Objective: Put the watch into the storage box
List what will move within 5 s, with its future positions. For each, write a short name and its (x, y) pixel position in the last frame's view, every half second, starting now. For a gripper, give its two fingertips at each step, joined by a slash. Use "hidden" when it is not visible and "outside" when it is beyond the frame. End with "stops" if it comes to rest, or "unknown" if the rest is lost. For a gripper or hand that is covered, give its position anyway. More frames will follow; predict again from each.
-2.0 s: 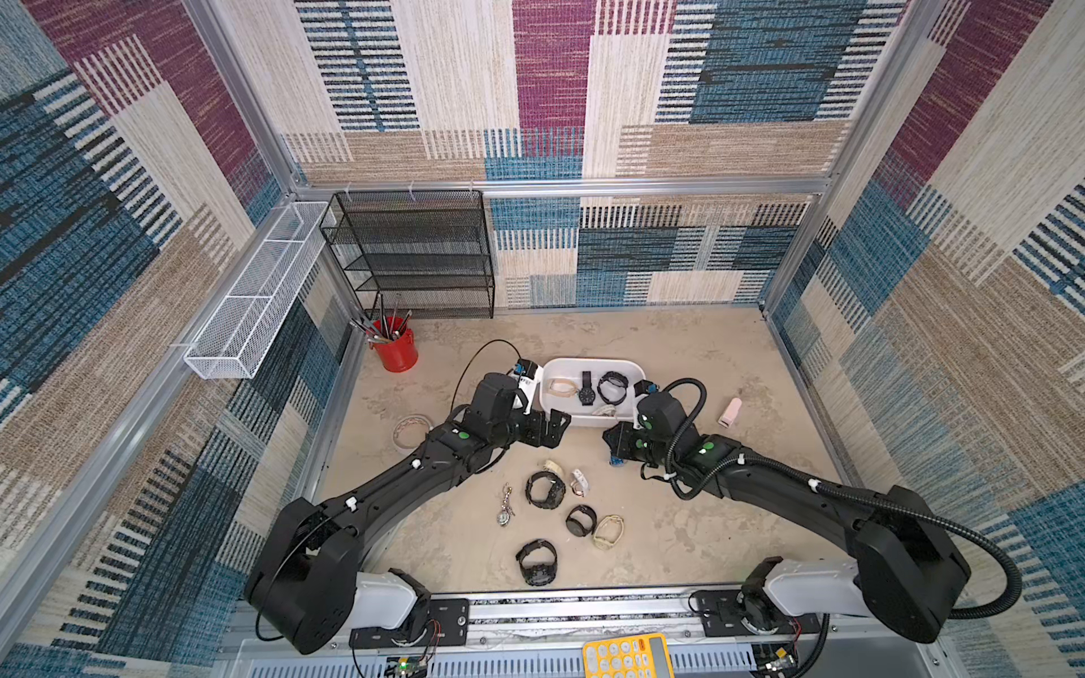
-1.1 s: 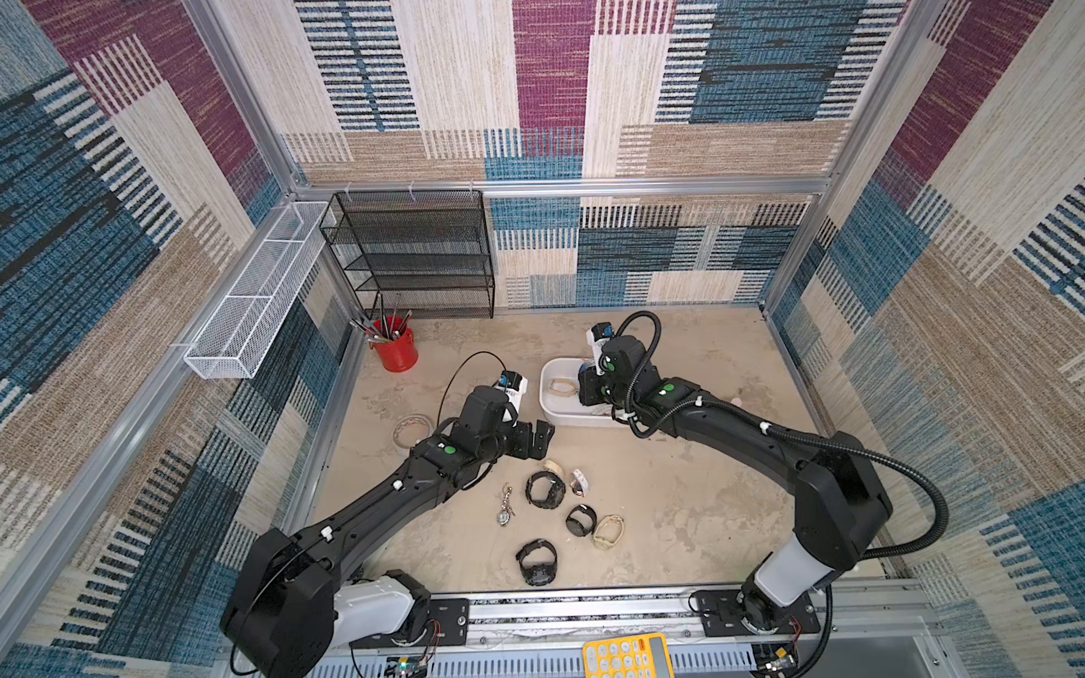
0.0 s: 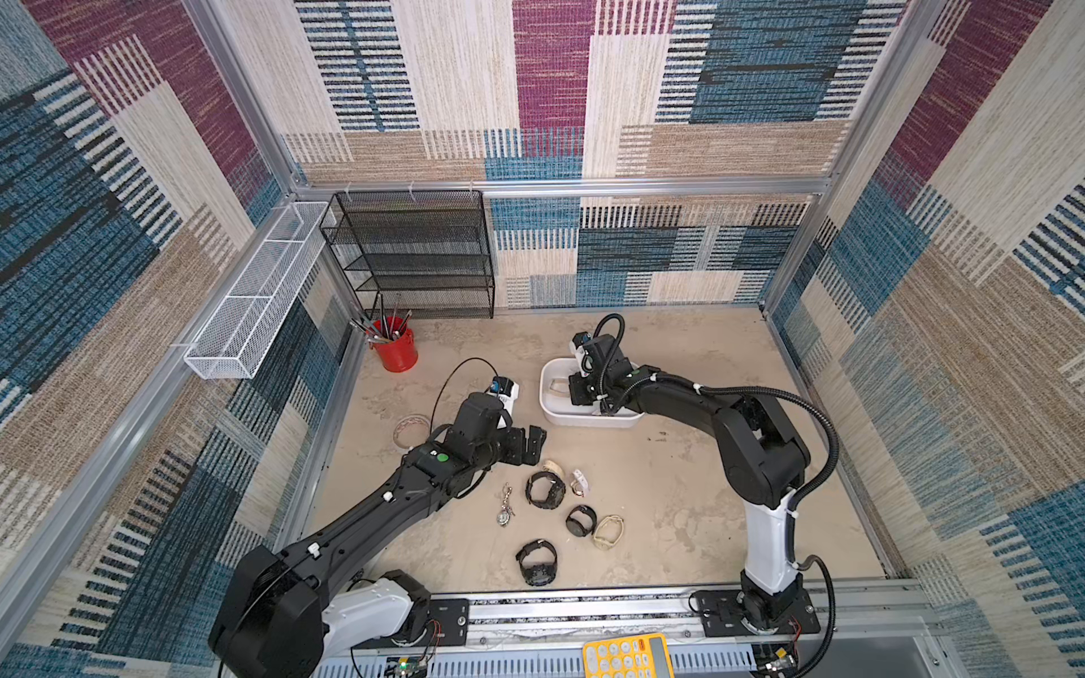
robot's left gripper: (504, 427)/(545, 434) (502, 428)/(543, 435) (507, 424)/(548, 430) (506, 433)/(544, 437) (481, 480)/(513, 480) (479, 495)/(506, 494) (487, 497)/(510, 497) (495, 499)/(509, 499) (502, 494)/(505, 494) (508, 462)/(510, 462) (522, 424)/(525, 424)
robot's right gripper: (572, 385)/(574, 385) (564, 381)/(584, 376) (575, 400)/(610, 390) (581, 397)/(615, 385) (581, 392)/(615, 379) (583, 392)/(617, 379) (584, 392)/(618, 379) (585, 392)/(620, 380) (585, 392)/(620, 380) (574, 405)/(604, 388) (566, 429)/(593, 406)

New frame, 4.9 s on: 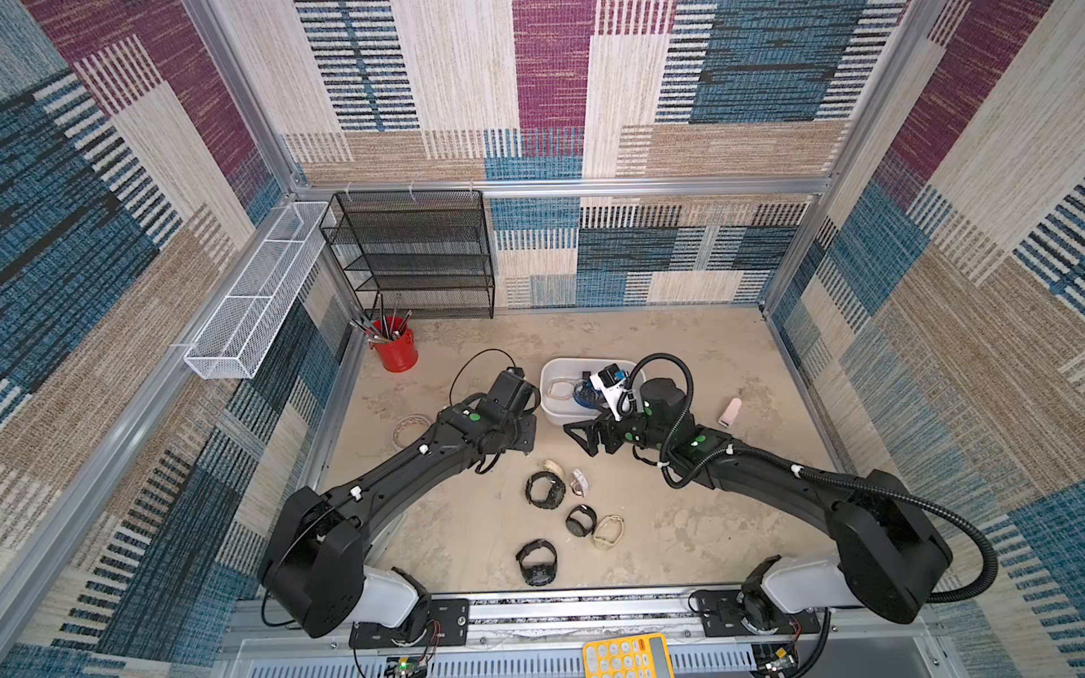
robot's left gripper: (519, 429)/(522, 429) (548, 400)/(550, 400) (561, 388)/(563, 388) (565, 382)/(567, 383) (558, 386)/(565, 388) (545, 382)/(582, 392) (535, 379)/(573, 383) (508, 419)/(546, 421) (504, 429)/(542, 429) stops
robot's right gripper: (565, 427)/(592, 404) (575, 420)/(607, 403) (579, 413)/(613, 400) (582, 414)/(617, 402) (584, 414)/(618, 403) (587, 413)/(621, 401) (588, 413)/(622, 402) (586, 433)/(616, 420) (579, 463)/(602, 450) (569, 475)/(584, 466) (573, 470)/(578, 467)

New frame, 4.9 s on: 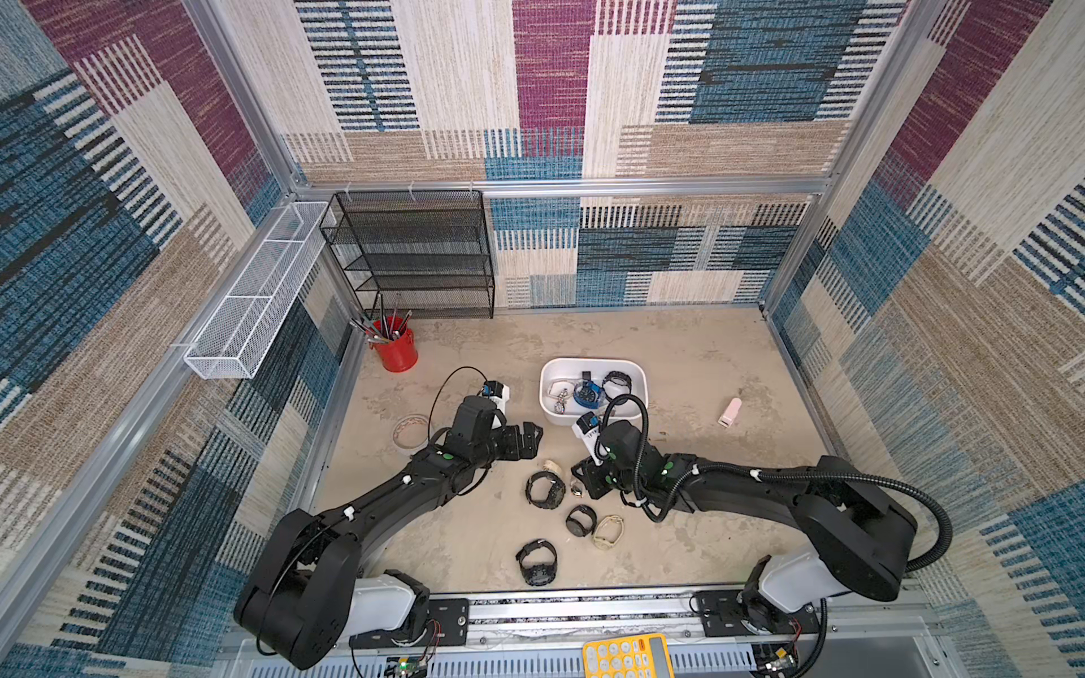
white and rose-gold watch: (578, 481) (580, 470) (594, 439) (604, 411) hidden hidden hidden hidden hidden hidden hidden
robot's left gripper: (504, 431)/(541, 431) (505, 431)/(542, 431) (507, 432)/(544, 432) (508, 430)/(544, 430) (509, 427)/(545, 428) (530, 421)/(564, 424) (545, 417)/(577, 421) (545, 415)/(578, 418) (543, 415)/(576, 418) (513, 443)/(549, 446) (498, 471)/(534, 475)
robot's right gripper: (573, 471)/(578, 468) (576, 460)/(579, 458) (585, 437)/(589, 436) (605, 396)/(609, 395) (619, 382)/(622, 381) (627, 388)/(631, 387) (626, 398)/(634, 397) (614, 386)/(653, 382) (615, 400)/(652, 394) (609, 399)/(644, 393) (601, 394)/(634, 387)

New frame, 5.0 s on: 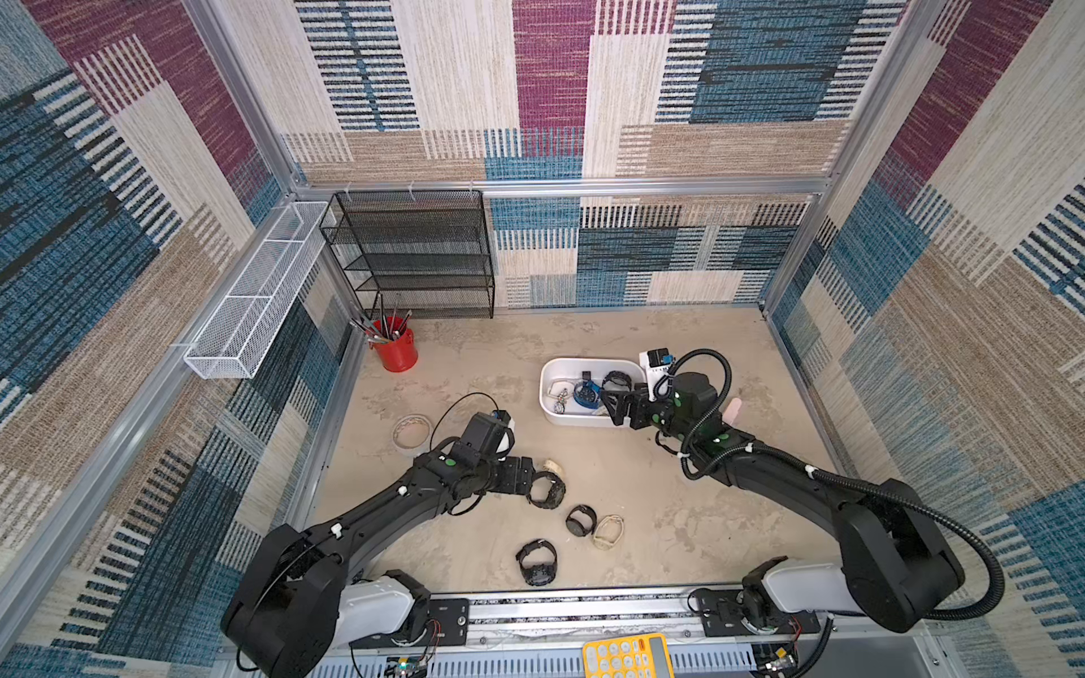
chunky black watch: (544, 490) (544, 490) (546, 490) (546, 487) (549, 470) (559, 442) (566, 411) (567, 396) stops
robot's left gripper: (498, 471)/(534, 475) (510, 482)/(539, 487) (523, 486)/(537, 489) (531, 482)/(534, 483) (532, 463)/(535, 464) (544, 435)/(547, 436) (553, 399)/(556, 400) (558, 383)/(561, 384) (559, 383)/(564, 385) (549, 378)/(572, 388) (537, 376)/(576, 386)
robot's right gripper: (601, 394)/(634, 387) (578, 426)/(606, 407) (574, 435)/(601, 414) (568, 442)/(595, 420) (567, 440)/(594, 419) (572, 439)/(600, 420) (581, 432)/(612, 416) (584, 428)/(616, 413) stops

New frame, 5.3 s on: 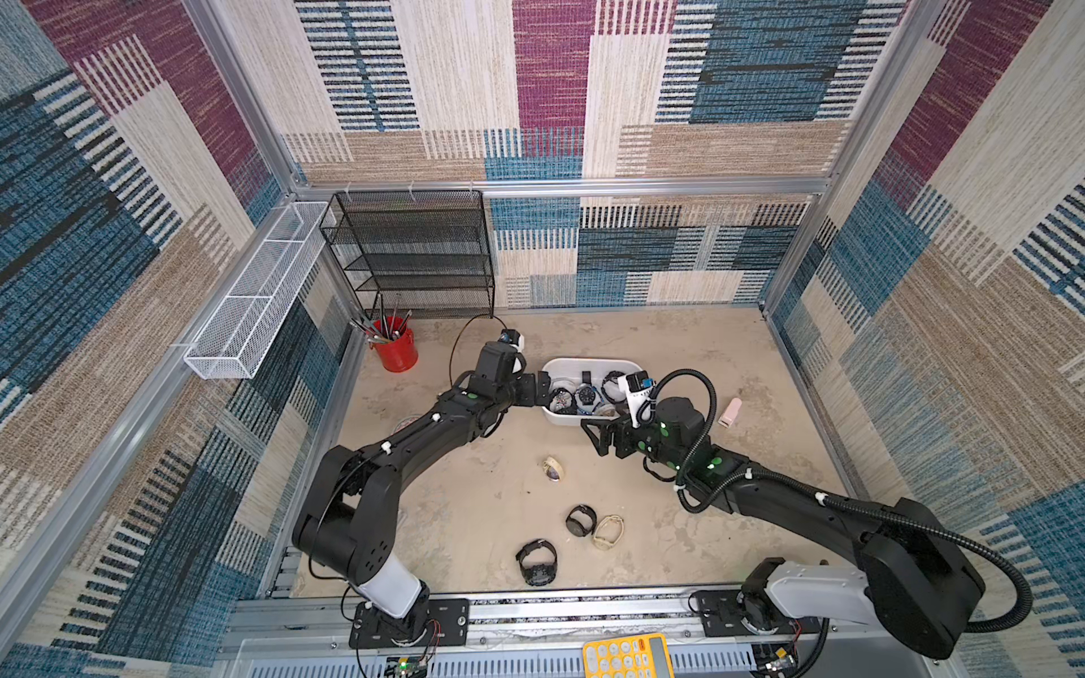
beige strap watch: (553, 468) (553, 468) (553, 468) (553, 467) (556, 460) (568, 426) (576, 403) hidden hidden hidden (585, 402)
robot's left gripper: (511, 379)/(550, 381) (484, 398)/(524, 396) (473, 405)/(513, 401) (471, 406)/(511, 402) (474, 409)/(514, 405) (484, 410)/(521, 405) (494, 410)/(530, 407) (496, 410)/(532, 407) (502, 409)/(536, 407) (504, 409)/(538, 407) (511, 411)/(542, 407)
robot's right gripper: (582, 423)/(615, 409) (567, 436)/(593, 424) (549, 460)/(568, 448) (544, 469)/(554, 461) (549, 459)/(553, 456) (561, 423)/(565, 421) (569, 386)/(574, 384) (574, 385)/(579, 384) (577, 394)/(585, 391) (575, 393)/(600, 385) (585, 422)/(617, 407)

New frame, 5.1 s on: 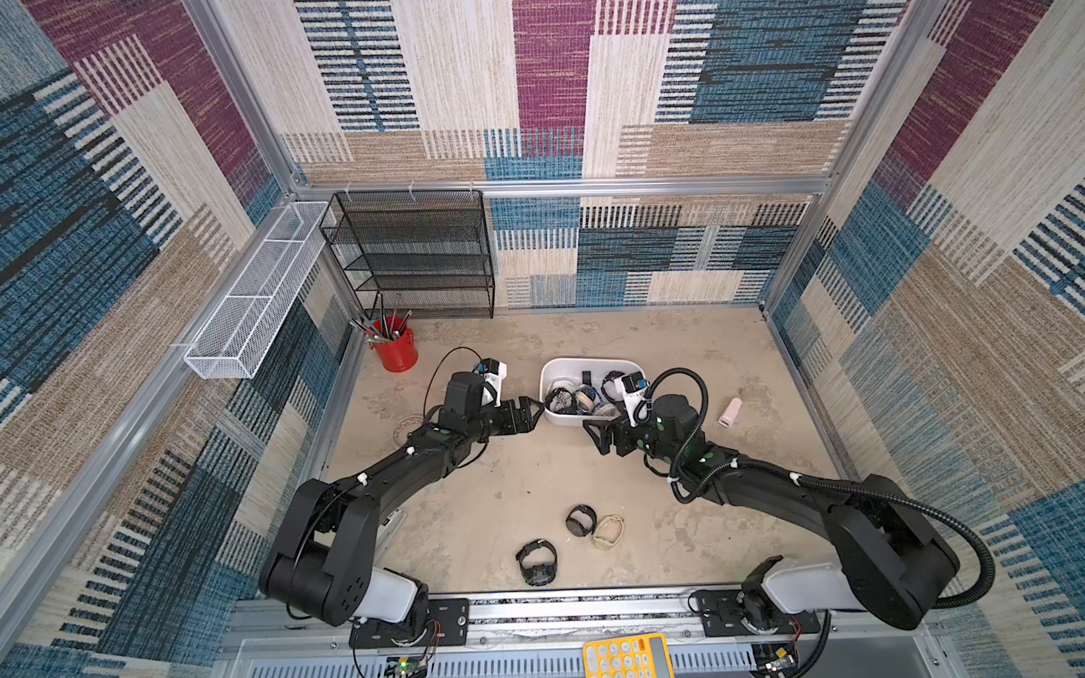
large black watch: (537, 561) (537, 561) (537, 561) (537, 561) (537, 560) (538, 554) (545, 534) (555, 500) (557, 449) (569, 412) (571, 385)
robot's left gripper: (512, 410)/(543, 407) (510, 431)/(540, 429) (492, 489)/(523, 491) (497, 517)/(524, 523) (504, 536)/(529, 545) (519, 539)/(532, 544) (530, 521)/(534, 523) (538, 493)/(542, 494) (542, 437)/(546, 438) (552, 397)/(556, 398) (557, 376)/(560, 377)

